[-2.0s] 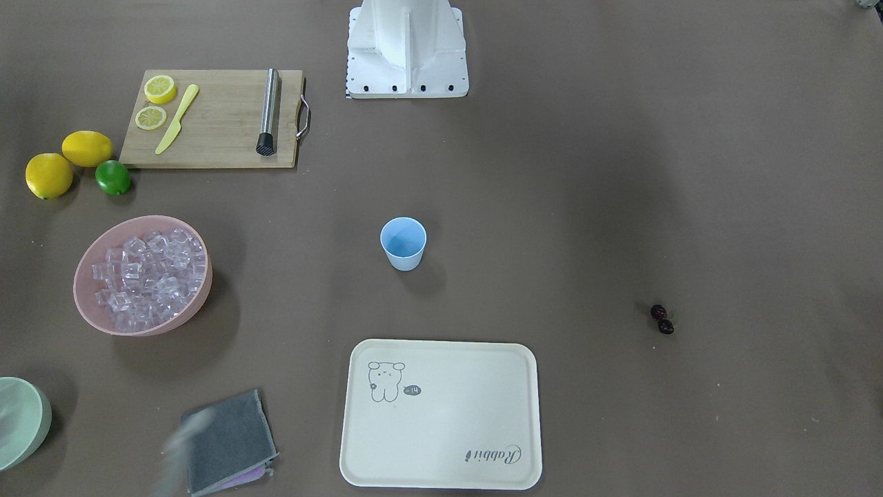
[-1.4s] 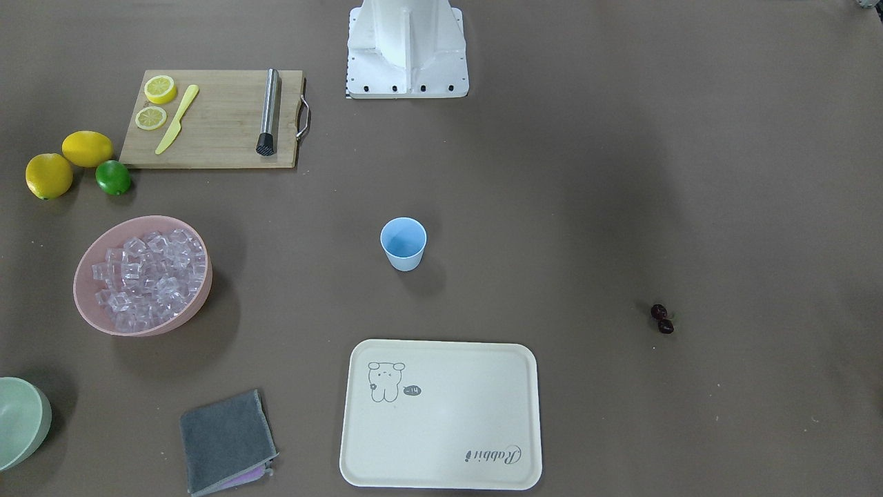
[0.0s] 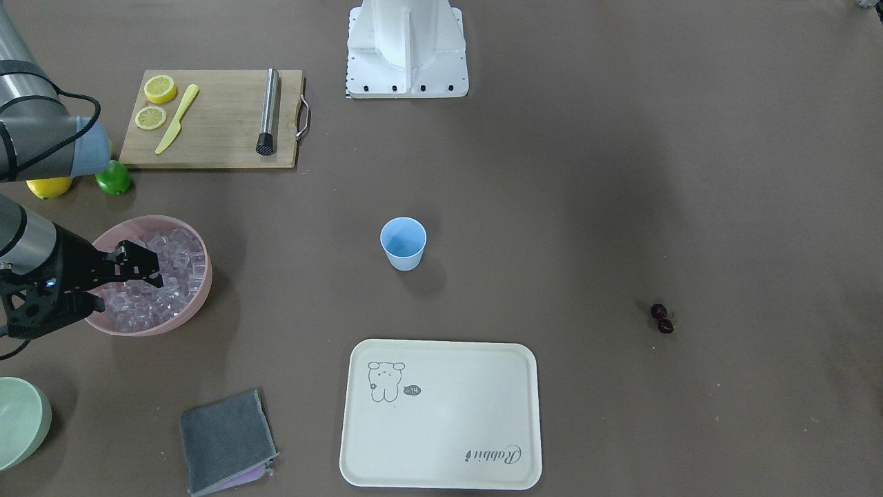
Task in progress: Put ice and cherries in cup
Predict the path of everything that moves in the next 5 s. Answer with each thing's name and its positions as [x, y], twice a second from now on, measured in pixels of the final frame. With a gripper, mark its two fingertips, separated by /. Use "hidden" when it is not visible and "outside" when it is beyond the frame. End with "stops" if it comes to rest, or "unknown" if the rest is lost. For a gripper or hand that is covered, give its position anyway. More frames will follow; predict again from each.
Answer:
clear ice cube: [175, 272] [175, 272] [175, 272] [175, 272] [173, 271] [167, 270] [162, 269] [257, 259] [351, 250] [418, 243] hidden
robot's right gripper: [158, 284]/[104, 305] [173, 281]/[124, 299] [181, 275]/[137, 292] [184, 275]/[143, 291] [176, 278]/[151, 288] [161, 280]/[146, 286] [173, 262]/[157, 268] [315, 273]/[299, 276] [418, 246]/[403, 249] [419, 240]/[404, 242] [409, 235]/[395, 237]

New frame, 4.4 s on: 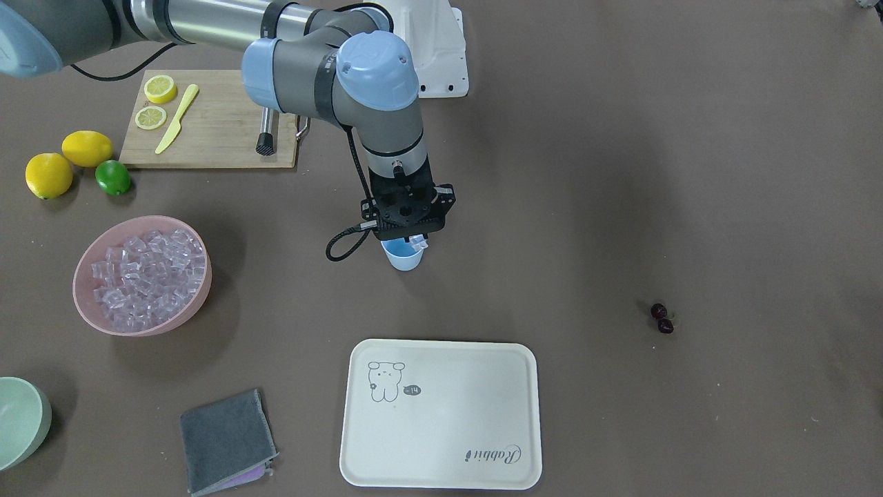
robot's right gripper: [424, 240]/[409, 243] [407, 236]/[393, 239] [416, 234]/[394, 238] [387, 254]/[331, 265] [223, 268]/[165, 279] [126, 257]/[69, 264] [142, 260]/[89, 269] [154, 256]/[103, 265] [157, 257]/[112, 265] stops

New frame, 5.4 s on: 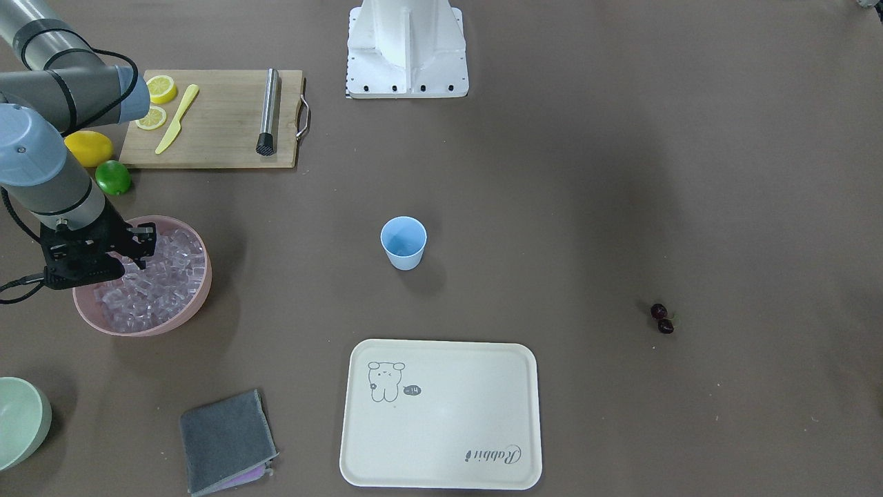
clear ice cube: [134, 268] [131, 268] [192, 253] [260, 237] [316, 235] [372, 232] [401, 240] [405, 248] stops
robot's right gripper: [143, 264]/[116, 269] [137, 265]/[120, 268] [140, 256]/[122, 260] [276, 235]/[259, 236] [376, 225]/[360, 226] [399, 232]/[383, 233] [410, 238]/[394, 238] [422, 241]/[380, 244] [338, 224]/[278, 234] [204, 218]/[146, 243] [172, 265]/[119, 296]

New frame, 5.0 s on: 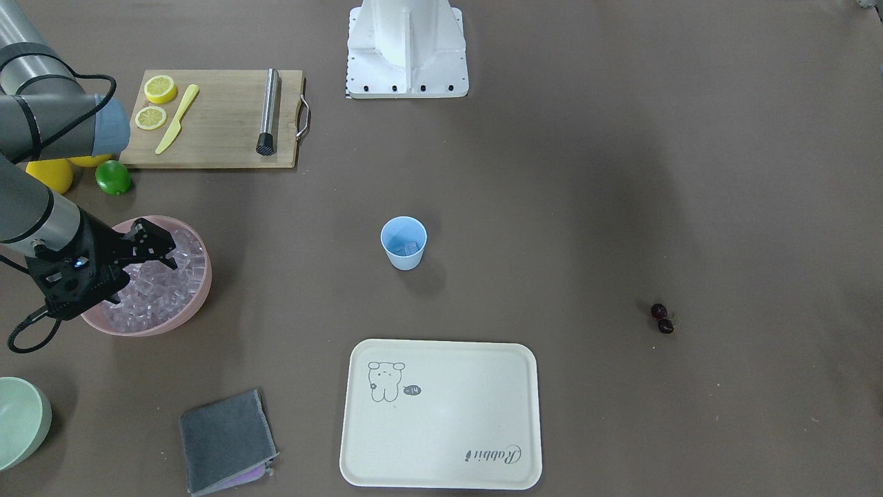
clear ice cube: [178, 257] [178, 257] [178, 257] [178, 258] [177, 260] [177, 262] [191, 262] [209, 261] [225, 261] hidden hidden
robot's right gripper: [172, 266]/[118, 297] [178, 268]/[125, 296] [180, 263]/[132, 288] [182, 256]/[134, 281] [191, 252]/[144, 276] [188, 256]/[150, 276] [176, 265]/[158, 274] [182, 263]/[166, 271] [249, 258]/[233, 265] [350, 243]/[333, 248] [407, 245]/[390, 249]

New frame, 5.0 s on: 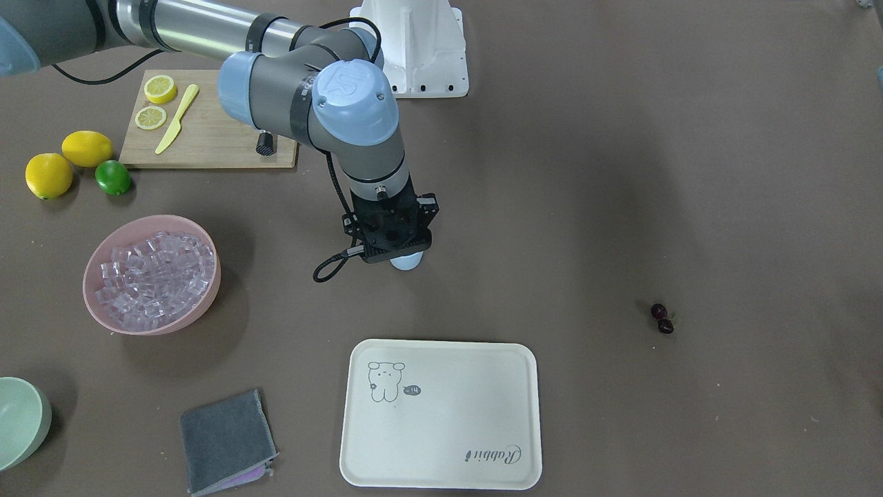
robot's left gripper: outside outside outside outside/[839, 270] [777, 313]/[722, 292] [719, 314]/[668, 294] [696, 308]/[649, 288] [695, 315]/[650, 297] [679, 315]/[638, 299] [666, 315]/[644, 306] [657, 314]/[649, 312]
robot's right gripper: [408, 245]/[392, 249] [415, 243]/[397, 247] [420, 241]/[379, 251] [307, 272]/[260, 282] [51, 281]/outside outside outside outside stops

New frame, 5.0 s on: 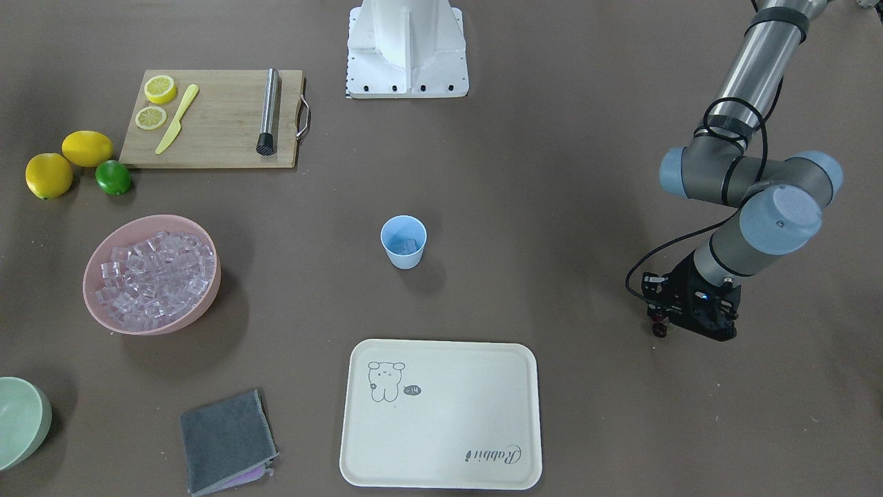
pair of dark cherries: [658, 323] [579, 292] [501, 261] [422, 231] [415, 230] [407, 229] [405, 234] [405, 239] stops
robot's left gripper: [657, 315]/[649, 312] [630, 326]/[622, 324] [512, 283]/[504, 280] [424, 222]/[416, 218] [409, 214]/[401, 210] [406, 219]/[396, 214] [420, 221]/[379, 200] [513, 273]/[462, 255] [743, 323]/[689, 308] outside/[850, 282] outside

